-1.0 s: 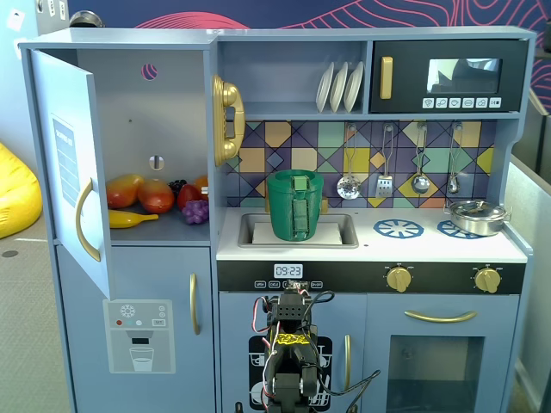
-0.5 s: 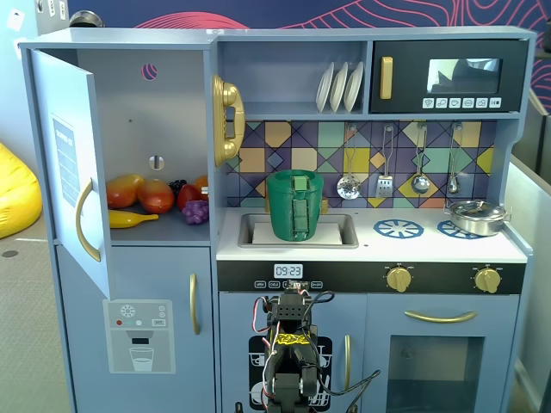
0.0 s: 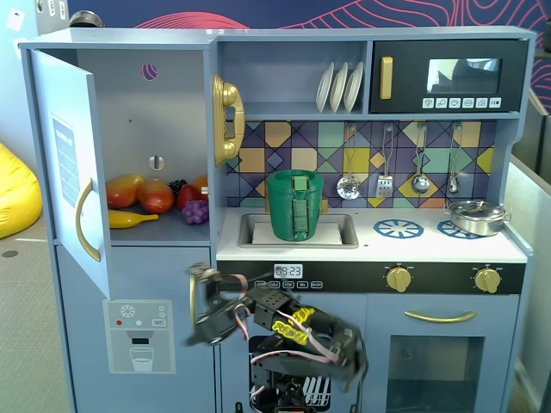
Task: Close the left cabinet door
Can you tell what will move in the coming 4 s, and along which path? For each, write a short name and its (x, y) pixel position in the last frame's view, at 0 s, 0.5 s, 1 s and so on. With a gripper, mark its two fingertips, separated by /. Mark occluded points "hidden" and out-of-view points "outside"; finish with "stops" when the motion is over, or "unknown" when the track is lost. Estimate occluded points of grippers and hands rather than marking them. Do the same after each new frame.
blue cabinet door with shopping list: (72, 165) (72, 165) (72, 165) (76, 165) (95, 160) (123, 149) stops
black robot gripper: (190, 330)/(183, 344) (80, 342)/(78, 354) (18, 327)/(16, 341) (30, 307)/(27, 320) (68, 275)/(64, 288) (142, 226)/(133, 236) (177, 251)/(169, 261) (270, 309)/(268, 322) (291, 328)/(291, 342)

